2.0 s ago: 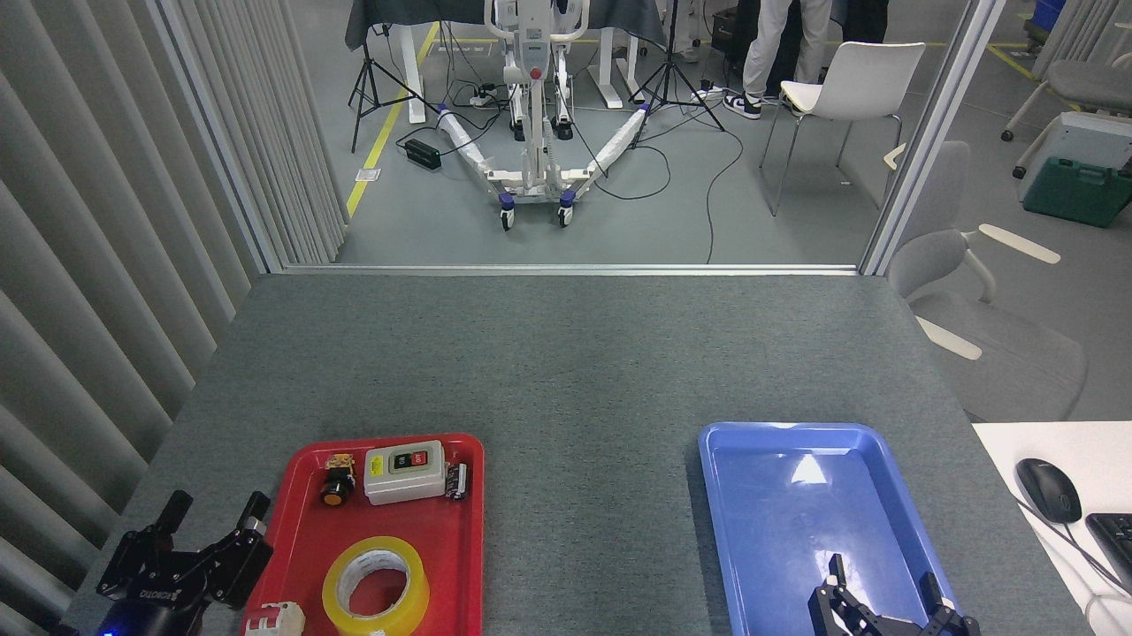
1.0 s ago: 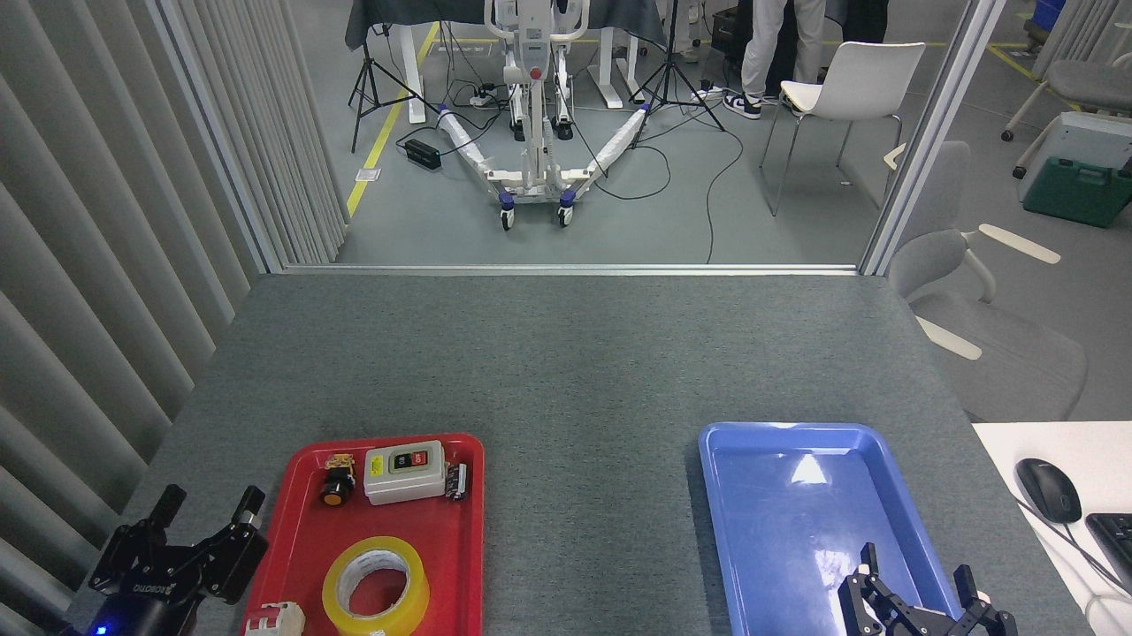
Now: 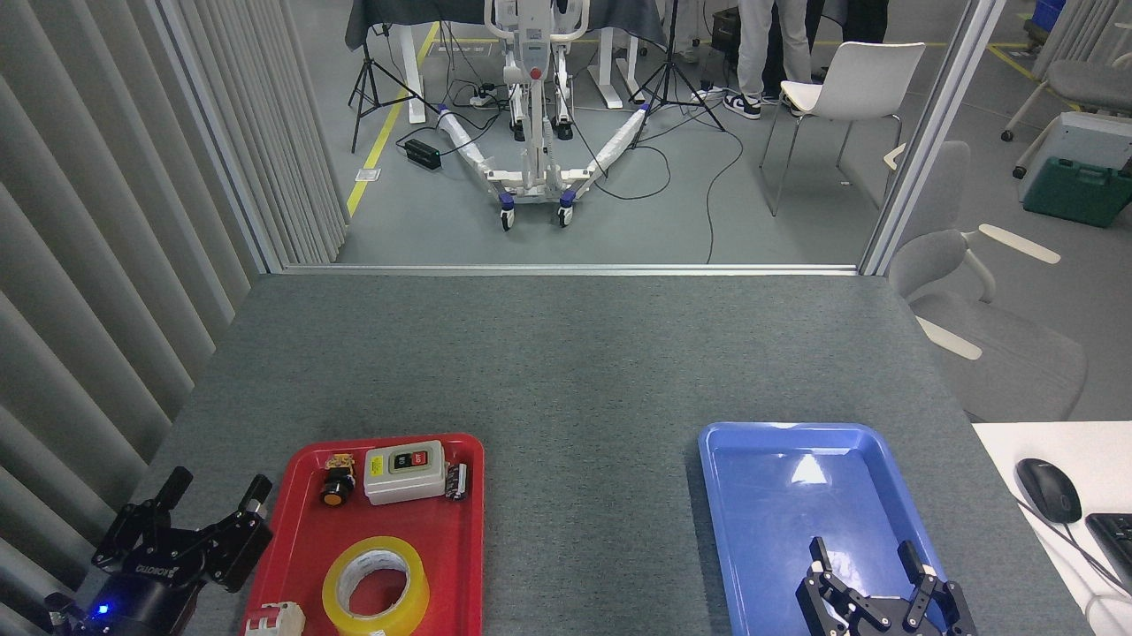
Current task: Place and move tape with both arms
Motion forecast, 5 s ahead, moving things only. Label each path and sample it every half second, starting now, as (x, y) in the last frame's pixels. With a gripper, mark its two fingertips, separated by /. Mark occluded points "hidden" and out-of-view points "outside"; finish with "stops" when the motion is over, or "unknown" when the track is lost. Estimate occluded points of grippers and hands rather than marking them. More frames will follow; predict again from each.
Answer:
yellow tape roll: (375, 588) (375, 588) (375, 588) (375, 588) (375, 588) (376, 587) (407, 567) (492, 507) (576, 514) (609, 535) (632, 560)
robot's left gripper: (195, 464)/(266, 473) (220, 443)/(290, 458) (294, 447)/(350, 475) (325, 512)/(378, 538) (333, 546)/(381, 570) (325, 580)/(362, 597) (384, 579)/(384, 579) (495, 486)/(495, 486) (579, 492)/(579, 492) (608, 515)/(608, 515) (622, 530)/(622, 530)
robot's right gripper: (896, 543)/(815, 542) (887, 537)/(807, 539) (905, 533)/(823, 533) (928, 530)/(844, 528) (933, 528)/(848, 525) (938, 525)/(852, 524) (940, 536)/(855, 535) (965, 531)/(879, 530) (959, 537)/(876, 545) (874, 538)/(810, 577) (787, 558)/(742, 629)

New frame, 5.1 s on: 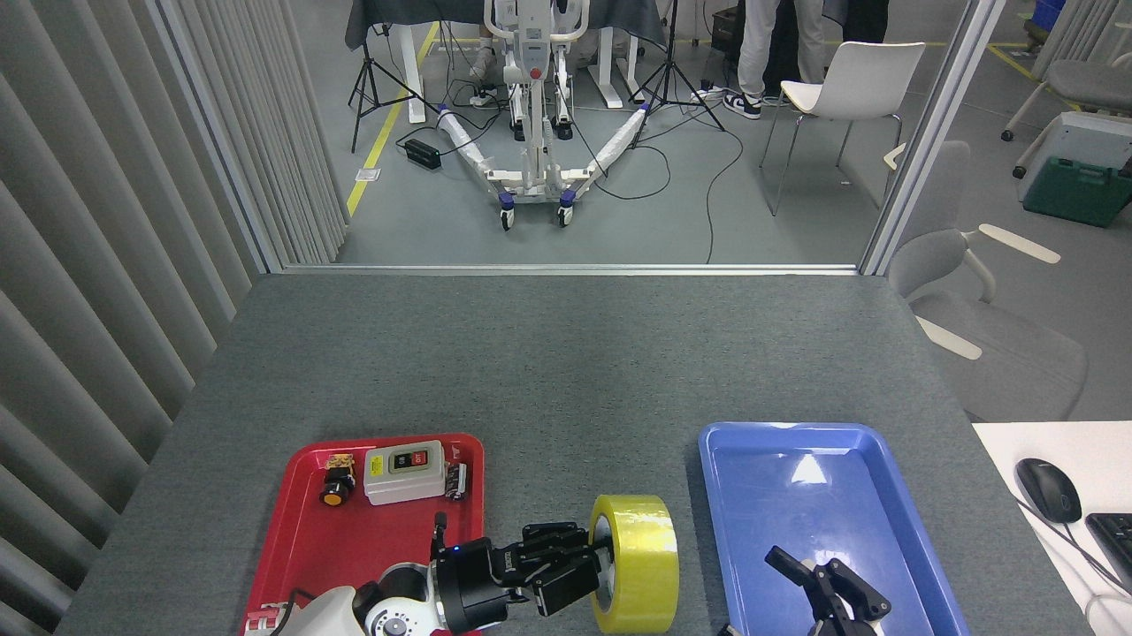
yellow tape roll: (635, 564) (647, 576) (651, 578) (657, 578) (680, 570) (746, 544) (826, 518) (860, 540) (838, 532) stops
robot's left gripper: (630, 537)/(630, 537) (646, 551)/(646, 551) (649, 553)/(649, 553) (650, 554)/(650, 554) (621, 529)/(641, 566) (448, 443)/(487, 450) (318, 450)/(388, 448) (312, 462)/(377, 453) (302, 465)/(368, 455) stops
robot's right gripper: (769, 555)/(725, 629) (725, 571)/outside (693, 585)/outside (641, 629)/(641, 631) (657, 625)/(657, 625) (713, 590)/(713, 590) (811, 517)/(811, 517) (824, 543)/(817, 543) (844, 541)/(786, 541) (866, 477)/(796, 481) (926, 463)/(847, 463)

